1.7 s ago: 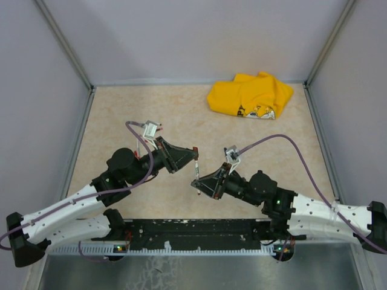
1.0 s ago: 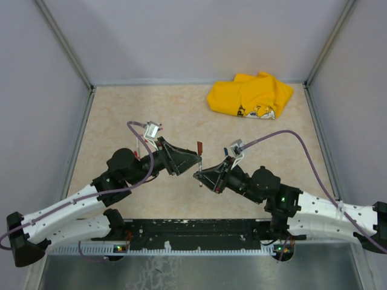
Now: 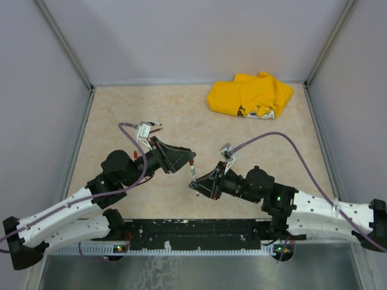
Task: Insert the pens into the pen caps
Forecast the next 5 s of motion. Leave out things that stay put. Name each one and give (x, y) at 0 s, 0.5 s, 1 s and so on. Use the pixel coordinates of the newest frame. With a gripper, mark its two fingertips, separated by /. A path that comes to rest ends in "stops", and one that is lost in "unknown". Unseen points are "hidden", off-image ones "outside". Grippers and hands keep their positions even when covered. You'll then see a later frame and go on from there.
white marker with brown cap: (194, 173) (194, 173) (196, 172) (197, 168) (195, 161) (193, 155) (192, 154) (200, 162) (210, 166) (215, 166) (219, 165)
robot's left gripper: (191, 150)/(195, 153) (195, 153)/(195, 153) (197, 154)/(198, 155) (197, 150)/(198, 150) (196, 144)/(197, 144) (194, 137)/(195, 138) (192, 136)/(192, 136) (196, 150)/(198, 153) (189, 152)/(196, 154) (166, 147)/(176, 146) (152, 147)/(162, 148)
robot's right gripper: (190, 184)/(191, 183) (190, 184)/(191, 183) (193, 182)/(194, 181) (194, 177)/(195, 176) (194, 169)/(195, 168) (191, 160)/(192, 159) (190, 160)/(191, 159) (197, 171)/(198, 170) (208, 175)/(209, 174) (215, 170)/(216, 170) (219, 170)/(220, 170)

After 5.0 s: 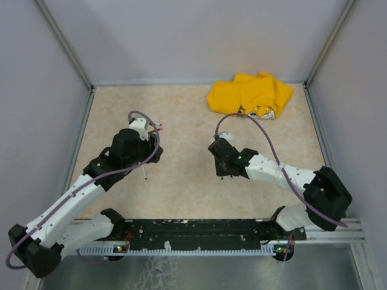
robot's left gripper: (151, 148)/(162, 149) (147, 154)/(158, 155) (147, 154)/(158, 155) (147, 154)/(158, 155) (148, 154)/(159, 156) (142, 152)/(153, 152) (133, 149)/(141, 148) (134, 145)/(140, 144) stops
robot's right gripper: (219, 170)/(221, 170) (219, 173)/(221, 173) (219, 171)/(221, 171) (219, 171)/(222, 170) (213, 163)/(219, 162) (221, 172)/(227, 170) (223, 175)/(229, 174) stops

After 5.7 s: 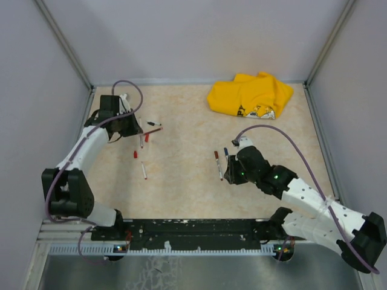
thin white pen with red end: (141, 133) (178, 146) (204, 154) (209, 155) (212, 157) (214, 158) (218, 159) (221, 161) (224, 163) stops
robot's left gripper: (141, 132)/(142, 131) (186, 145)/(187, 145) (204, 152)/(205, 152) (209, 154)/(210, 154) (212, 157)/(213, 157) (204, 156)/(210, 158) (175, 158)/(184, 159) (151, 144)/(160, 143) (146, 139)/(153, 139) (143, 135)/(148, 135) (145, 137)/(149, 137)
robot's right gripper: (225, 175)/(229, 174) (214, 167)/(221, 166) (210, 161)/(215, 159) (205, 162)/(208, 160) (203, 163)/(204, 162) (206, 164)/(207, 163) (211, 164)/(212, 163) (214, 167)/(215, 166) (216, 169)/(217, 169) stops

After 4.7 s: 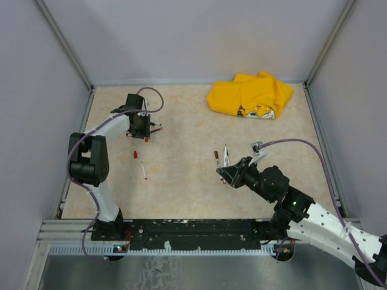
thin white pen with red end: (225, 164) (224, 164) (225, 164) (226, 164) (230, 163) (242, 160) (254, 158) stops
red pen cap: (146, 138) (146, 138) (146, 137) (146, 136) hidden hidden hidden hidden hidden hidden (190, 186)
robot's left gripper: (144, 137)/(149, 137) (144, 139)/(148, 139) (145, 139)/(147, 139) (143, 136)/(145, 136) (175, 150)/(176, 151) (189, 180)/(190, 181) (190, 194)/(192, 197) (186, 190)/(190, 197) (184, 187)/(188, 193) (181, 182)/(186, 189) (182, 179)/(186, 185)
robot's right gripper: (218, 169)/(219, 169) (217, 169)/(218, 169) (217, 169)/(218, 169) (219, 169)/(220, 169) (221, 169)/(222, 168) (235, 163)/(236, 163) (245, 161)/(246, 161) stops

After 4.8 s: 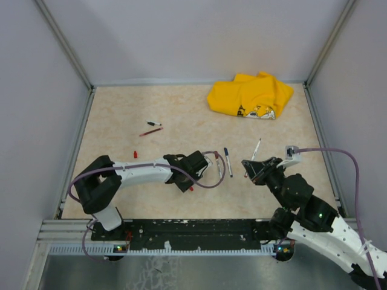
robot's left gripper: (180, 180)/(185, 186) (183, 176)/(188, 181) (182, 174)/(188, 178) (184, 174)/(192, 176) (186, 180)/(194, 181) (189, 182)/(196, 183) (190, 183)/(195, 183) stops

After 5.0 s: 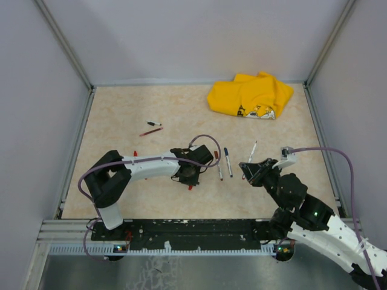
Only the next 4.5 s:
thin white pen with red end: (250, 160) (246, 161) (228, 164) (209, 168) (201, 172) (192, 177) (191, 177) (192, 175) stops
red pen cap: (191, 185) (192, 178) (191, 163) (186, 155) (185, 153) (184, 152) (184, 153) (187, 155) stops
robot's left gripper: (191, 184)/(193, 184) (192, 177)/(193, 177) (191, 161)/(192, 161) (184, 153)/(186, 153) (182, 150)/(183, 150) (182, 150)/(184, 150) (184, 151)/(185, 151) (186, 153)/(187, 154) (187, 155)/(191, 156) (184, 153)/(191, 154)
robot's right gripper: (241, 163)/(242, 163) (241, 164)/(242, 164) (221, 169)/(222, 169) (195, 181)/(196, 180) (187, 185)/(188, 185) (186, 186)/(186, 186) (186, 186)/(186, 185) (187, 183)/(188, 183) (186, 177)/(187, 176) (185, 180)/(186, 179)

